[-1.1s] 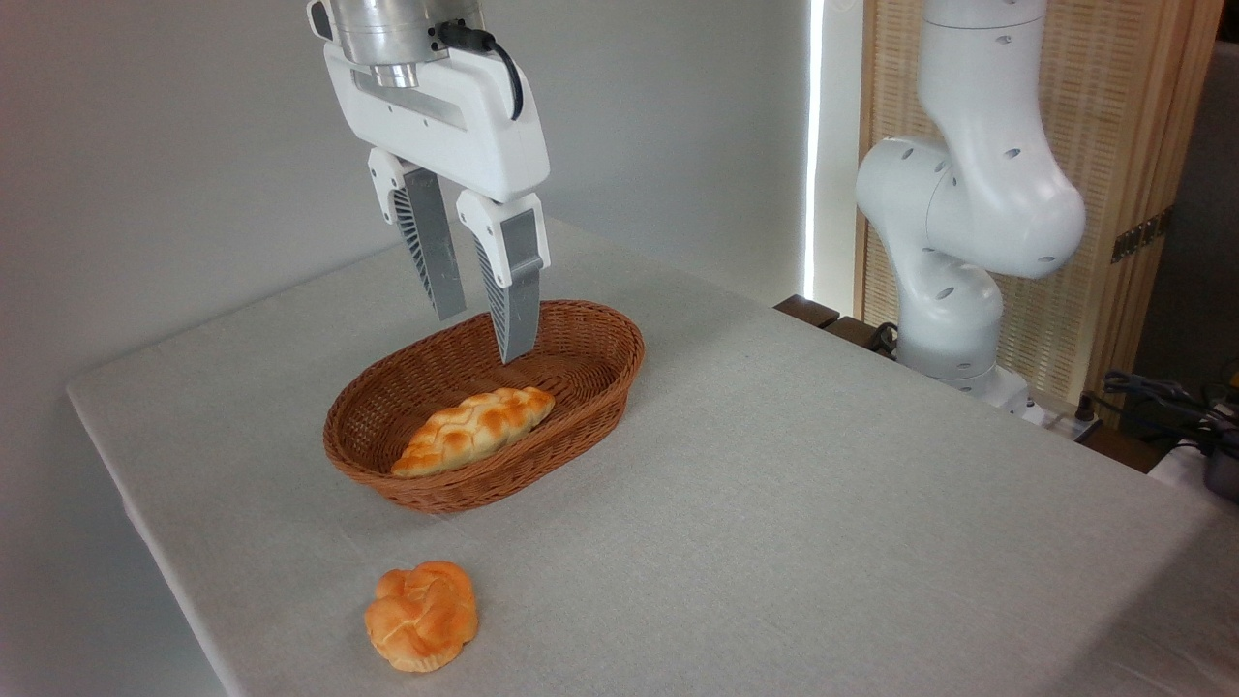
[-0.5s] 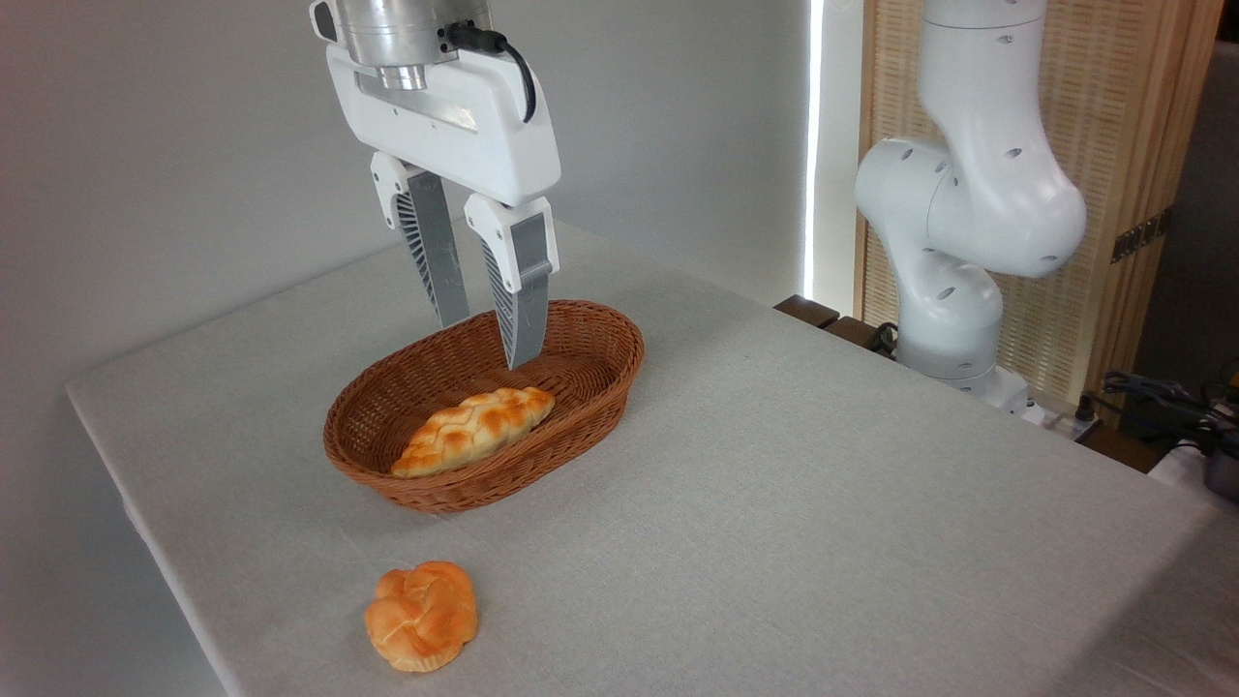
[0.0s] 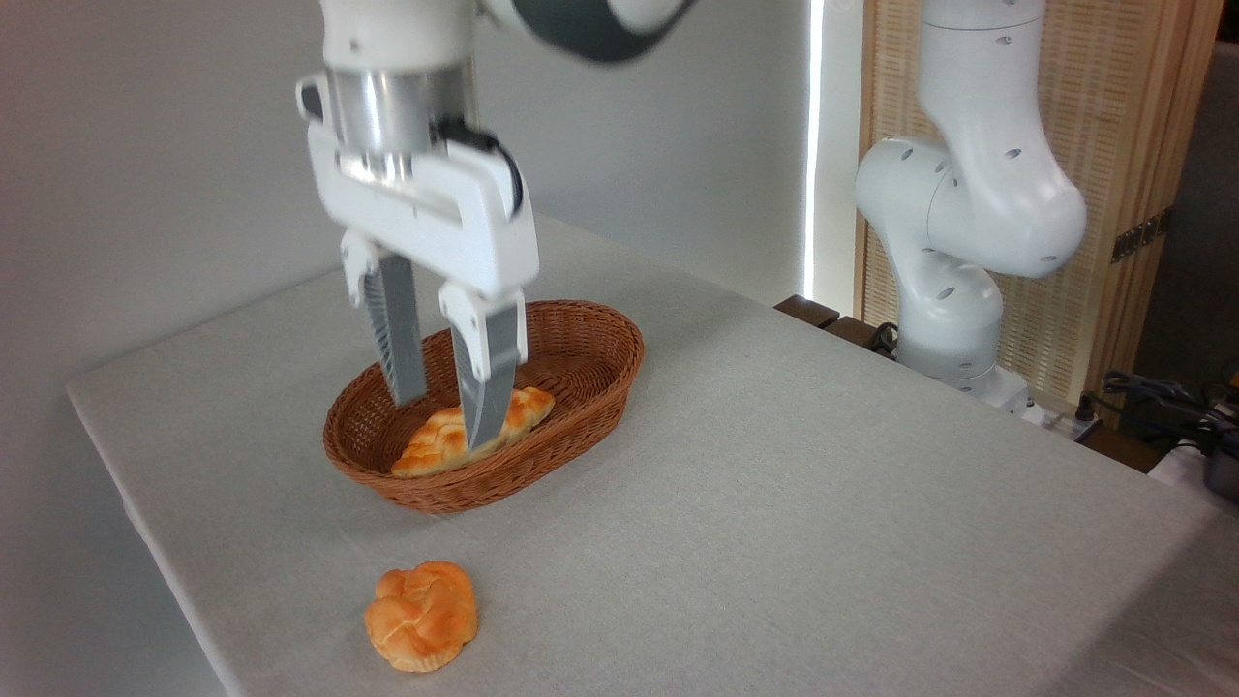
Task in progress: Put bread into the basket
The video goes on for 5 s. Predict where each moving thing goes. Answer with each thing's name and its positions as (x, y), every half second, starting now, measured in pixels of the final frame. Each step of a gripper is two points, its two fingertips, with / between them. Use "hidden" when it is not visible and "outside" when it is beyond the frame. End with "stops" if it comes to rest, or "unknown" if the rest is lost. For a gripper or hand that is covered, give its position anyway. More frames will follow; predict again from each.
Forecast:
round orange bread roll: (420, 616) (420, 616) (421, 616) (435, 584) (466, 505) (498, 425) (526, 377) (547, 375) (569, 374) (579, 375) (581, 376)
robot gripper: (410, 399)/(482, 447) (393, 507)/(467, 556) (394, 563)/(453, 608) (408, 564)/(457, 604) (441, 484)/(485, 518) (474, 404)/(513, 431) (502, 356)/(539, 381) (523, 354)/(560, 384) (544, 352)/(581, 387) (513, 338)/(555, 374) (448, 298)/(502, 339)

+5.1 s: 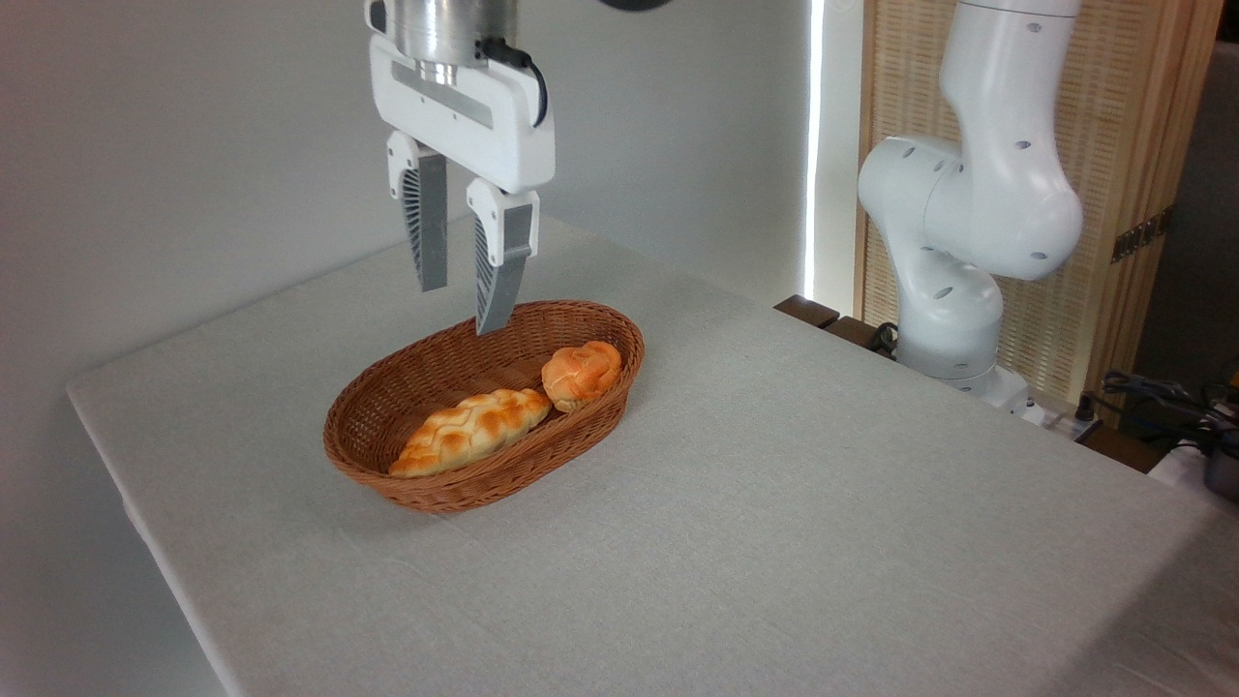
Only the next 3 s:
robot gripper: (434, 288)/(490, 331) (430, 296)/(491, 340) (439, 298)/(500, 342) (445, 314)/(509, 356) (454, 315)/(519, 356) stops

